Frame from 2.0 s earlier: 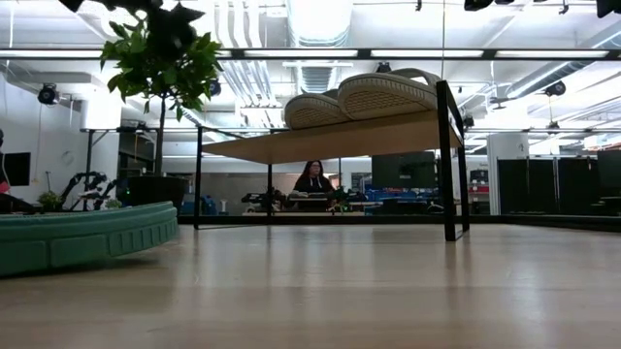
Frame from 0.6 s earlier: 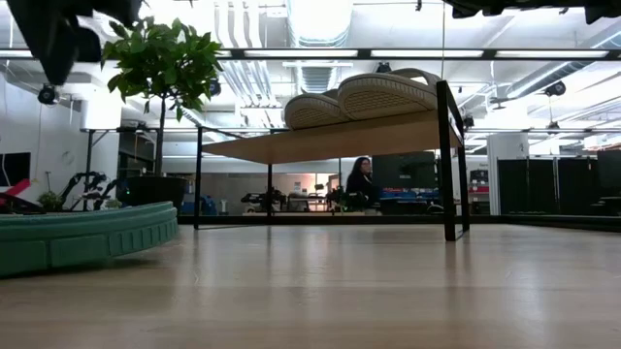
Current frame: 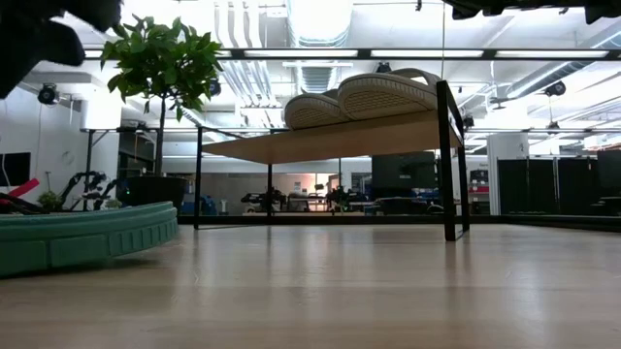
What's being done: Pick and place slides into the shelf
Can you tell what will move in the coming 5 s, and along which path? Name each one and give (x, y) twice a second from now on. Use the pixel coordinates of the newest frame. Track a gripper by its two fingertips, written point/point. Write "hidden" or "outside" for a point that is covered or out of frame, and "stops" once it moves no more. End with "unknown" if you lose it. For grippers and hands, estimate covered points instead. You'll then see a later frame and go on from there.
green slide sandal: hidden hidden hidden (24, 223) (22, 212) (30, 164) (71, 90) (154, 13) (155, 4) (170, 0) hidden
robot's left gripper: outside outside outside outside outside outside (44, 52)/(43, 52) outside outside outside outside

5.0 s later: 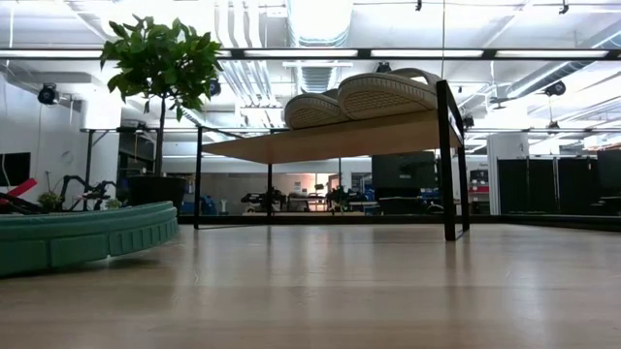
robot's right gripper: outside outside outside outside outside outside outside outside/(346, 0) outside outside outside

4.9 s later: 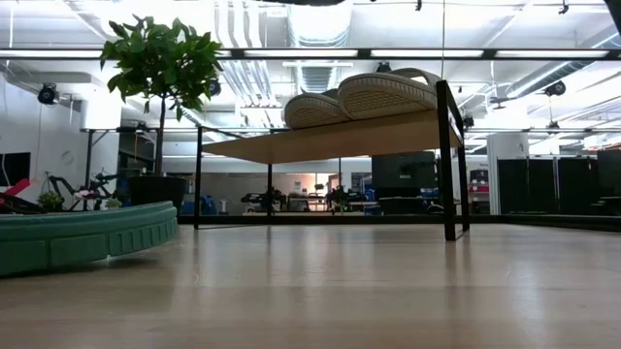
green slide sandal: (289, 0) (279, 0) (278, 0) (278, 0) (274, 0) (264, 0) (264, 0) (267, 0) (270, 0) (263, 0) (253, 0)

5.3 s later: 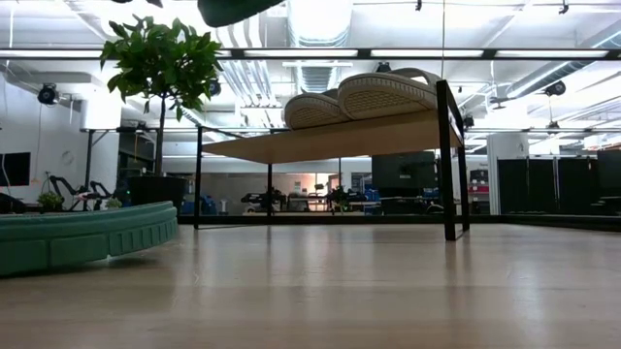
green slide sandal: (246, 0) (237, 0) (221, 0) (213, 0) (234, 0) (272, 0) (310, 0) (325, 0) stops

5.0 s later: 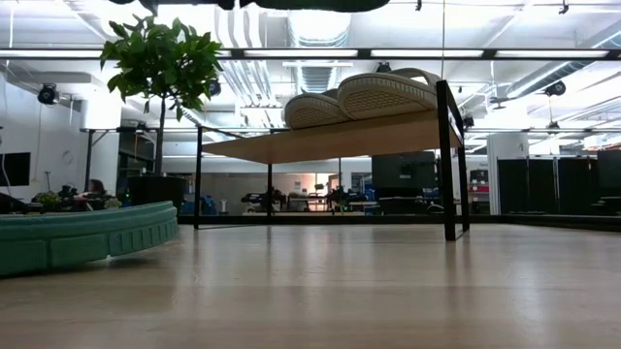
green slide sandal: (320, 0) (324, 0) (299, 10) (290, 42) (282, 72) (280, 95) (279, 113) (280, 115) stops
robot's left gripper: outside outside outside (264, 15)/(266, 17) (269, 61)/(270, 64) (278, 86)/(279, 89) (290, 113)/(290, 117) (296, 115)/(296, 119) stops
robot's right gripper: outside outside outside outside outside (415, 4)/(416, 4) stops

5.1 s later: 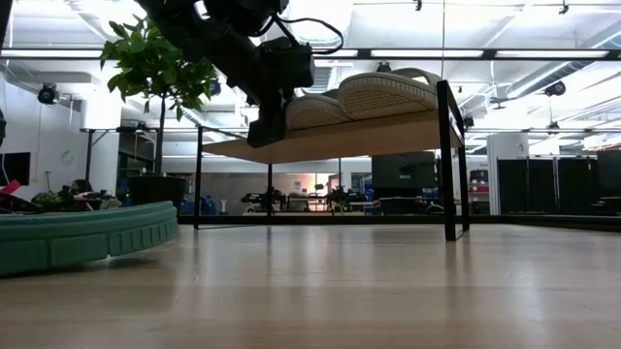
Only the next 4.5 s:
robot's left gripper: (298, 116)/(298, 121) (298, 111)/(297, 123) (295, 103)/(293, 115) (288, 106)/(284, 118) (280, 105)/(275, 115) (257, 81)/(254, 88) (204, 80)/(195, 74) (114, 85)/(98, 66) (0, 82)/outside outside

